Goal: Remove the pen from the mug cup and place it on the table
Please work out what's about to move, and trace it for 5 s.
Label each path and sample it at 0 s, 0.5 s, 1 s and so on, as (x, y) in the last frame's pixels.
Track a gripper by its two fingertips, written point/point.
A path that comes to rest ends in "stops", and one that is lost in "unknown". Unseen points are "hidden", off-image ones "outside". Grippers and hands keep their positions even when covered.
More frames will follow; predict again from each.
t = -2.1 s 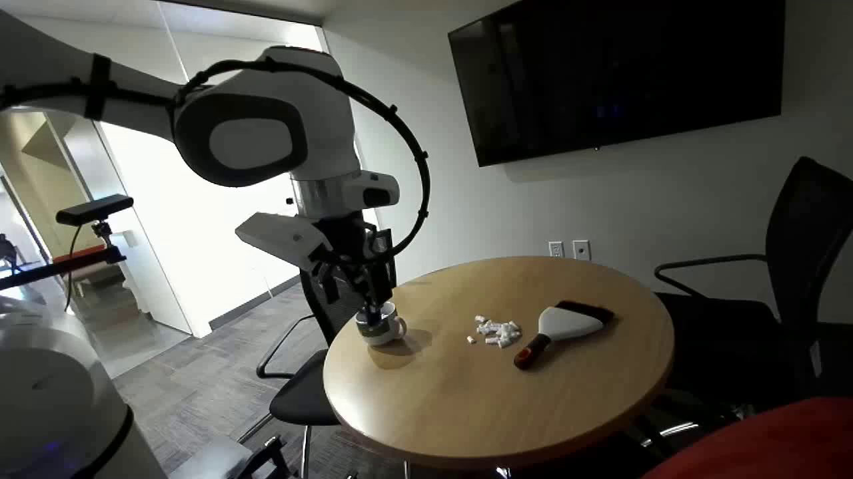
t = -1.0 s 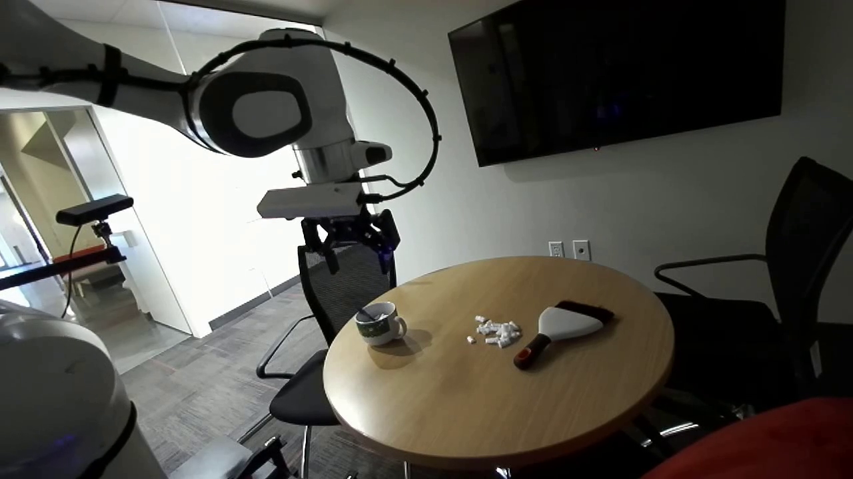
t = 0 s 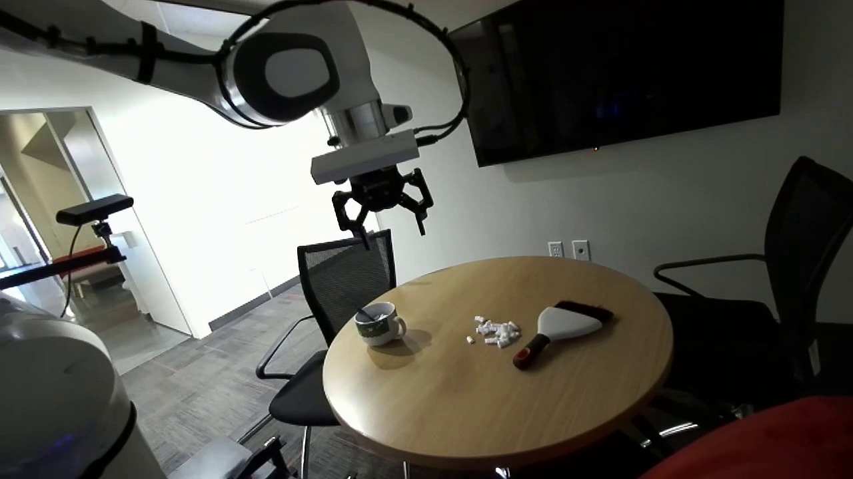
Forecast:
gripper: (423, 232)/(374, 246) (375, 261)/(338, 277) (366, 270)/(331, 286) (363, 273)/(333, 292) (355, 268)/(334, 288) (361, 276)/(341, 296) (380, 279)/(361, 297) (381, 286)/(364, 304) (380, 289)/(363, 306) stops

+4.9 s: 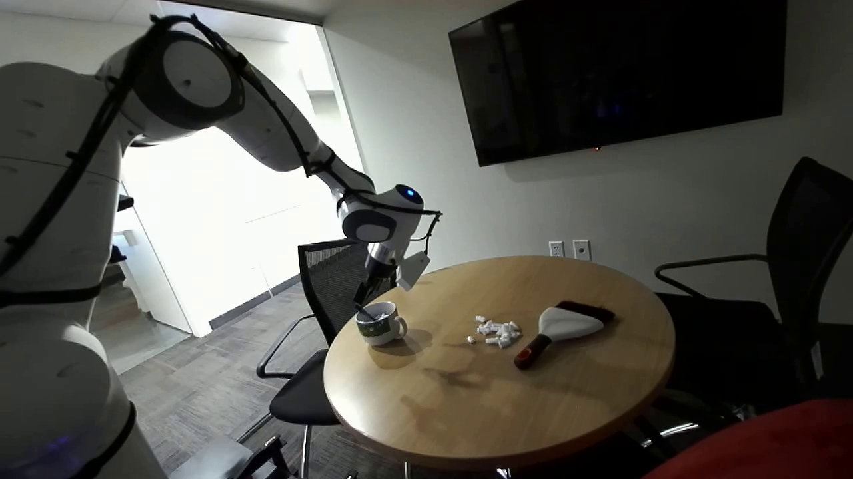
gripper: (375, 290)/(360, 309) (375, 296)/(364, 315) (373, 301)/(367, 311) (372, 306)/(367, 314) (369, 309)/(365, 316) (369, 313)/(367, 316) (372, 303)/(369, 307) (363, 301)/(360, 304) (365, 306)/(363, 309) (376, 304)/(374, 308) (371, 301)/(369, 304)

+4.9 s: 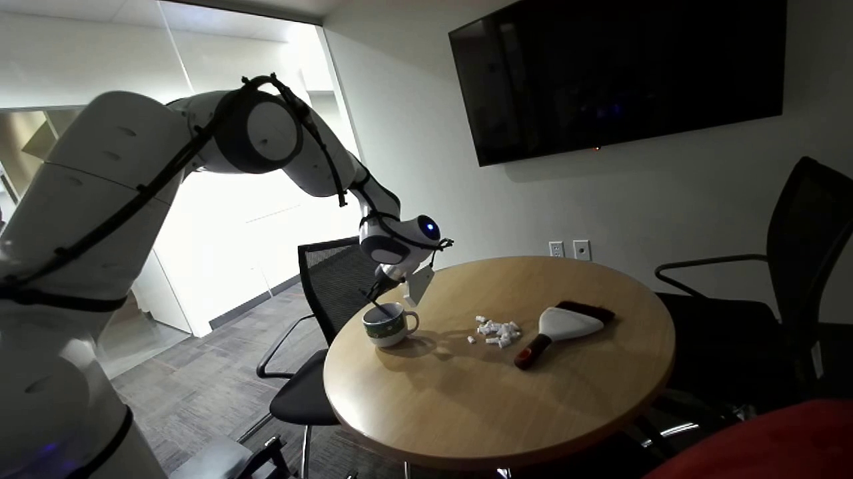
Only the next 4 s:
dark pen: (384, 310) (379, 319) (385, 315) (383, 308) (400, 278) (425, 266) (451, 294) (459, 315) (458, 319)
gripper: (371, 298)/(369, 301) (369, 307)/(367, 310) (378, 305)/(376, 308) (370, 295)/(368, 298) (372, 270)/(370, 273) (418, 253)/(416, 256) (448, 294)/(446, 297) (454, 303)/(450, 307) (457, 290)/(442, 302)

